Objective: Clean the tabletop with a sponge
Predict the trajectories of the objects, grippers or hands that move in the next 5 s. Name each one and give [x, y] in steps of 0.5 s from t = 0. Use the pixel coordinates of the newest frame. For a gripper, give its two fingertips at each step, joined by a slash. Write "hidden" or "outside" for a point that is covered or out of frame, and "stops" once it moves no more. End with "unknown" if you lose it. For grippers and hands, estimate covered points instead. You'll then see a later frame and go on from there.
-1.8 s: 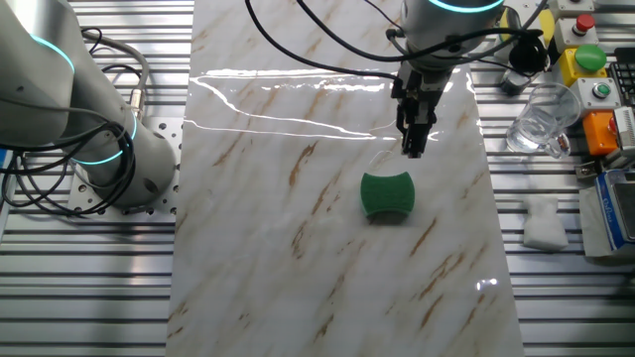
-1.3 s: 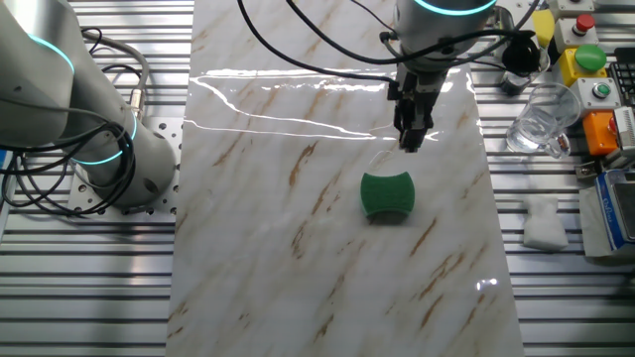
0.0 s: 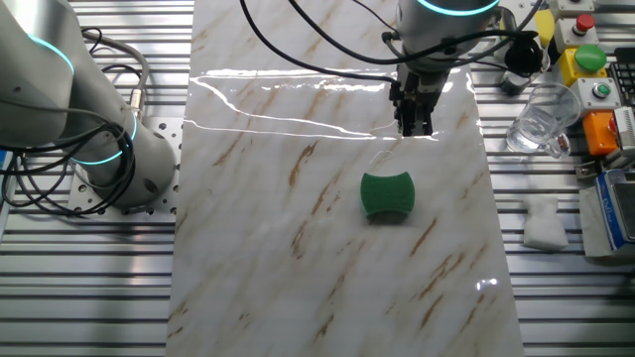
gripper: [404, 129]/[404, 129] [404, 129]/[404, 129] [404, 129]/[404, 129] [404, 129]/[404, 129] [404, 132]/[404, 132] [410, 147]/[410, 147] [421, 162]/[421, 162] stops

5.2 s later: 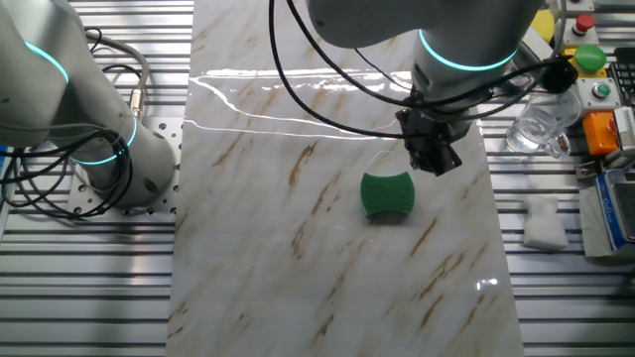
gripper: [418, 164]/[418, 164] [419, 163]/[419, 163] [416, 168]/[416, 168] [416, 189]/[416, 189] [421, 198]/[421, 198] [423, 200]/[423, 200] [423, 198]/[423, 198] [419, 199]/[419, 199] stops

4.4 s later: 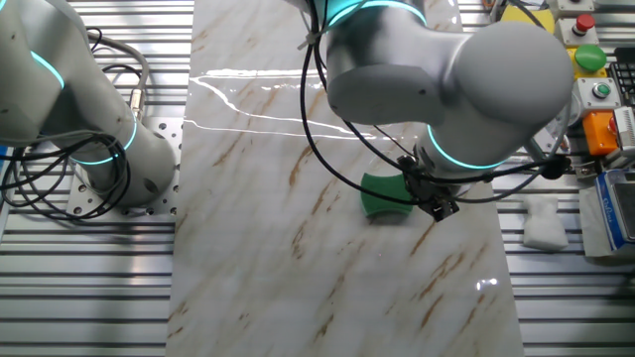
gripper: [416, 199]/[416, 199] [416, 198]/[416, 198] [416, 198]/[416, 198] [416, 198]/[416, 198] [415, 185]/[420, 199] [415, 168]/[421, 201] [408, 168]/[415, 208] [403, 172]/[410, 212] [402, 175]/[407, 214] [403, 175]/[407, 213] [404, 180]/[406, 209]

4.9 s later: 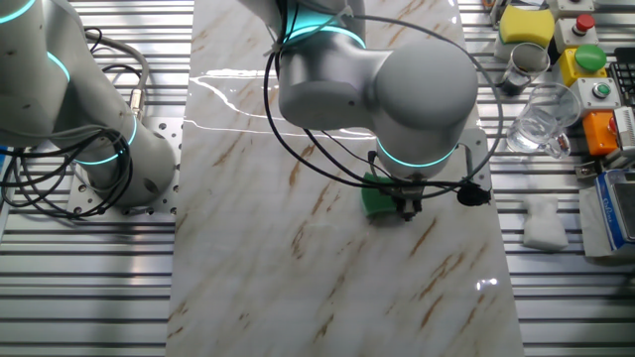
green sponge: [388, 194] [390, 191] [391, 188] [393, 183] [397, 175] [398, 175] [397, 178] [398, 181] stops
gripper: [404, 177]/[406, 211] [405, 188]/[405, 200] [408, 187]/[408, 194] [411, 181]/[411, 188] [415, 174]/[415, 181] [415, 173]/[415, 180] [414, 171]/[416, 183] [410, 161]/[419, 192] [408, 166]/[420, 205] [409, 174]/[420, 211] [409, 179]/[415, 205]

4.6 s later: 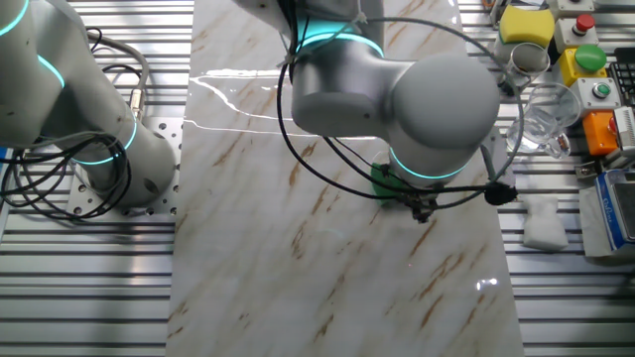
gripper: [409, 174]/[419, 211] [409, 180]/[415, 204] [411, 191]/[412, 193] [410, 188]/[410, 188] [409, 186]/[409, 186] [409, 185]/[409, 185] [409, 185]/[409, 185] [409, 186]/[409, 186] [409, 186]/[409, 186] [409, 185]/[409, 185] [400, 182]/[400, 182]

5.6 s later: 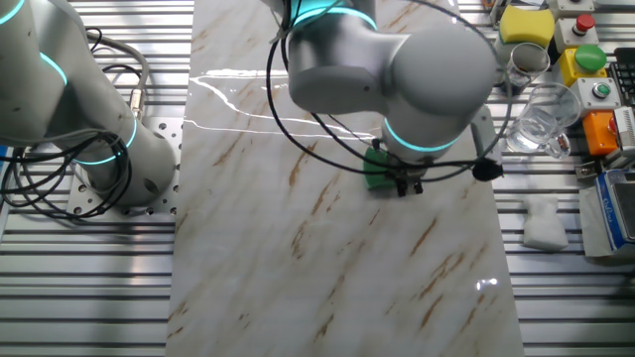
green sponge: [390, 170] [391, 165] [391, 163] [391, 164] [392, 163] [392, 160] [392, 158] [393, 154] [394, 151] stops
gripper: [399, 175]/[399, 175] [404, 161]/[404, 161] [405, 154]/[405, 154] [408, 160]/[409, 163] [403, 160]/[408, 177] [399, 156]/[406, 185] [397, 154]/[403, 180] [402, 153]/[403, 159] [404, 151]/[405, 154] [406, 149]/[406, 153] [405, 145]/[406, 149]

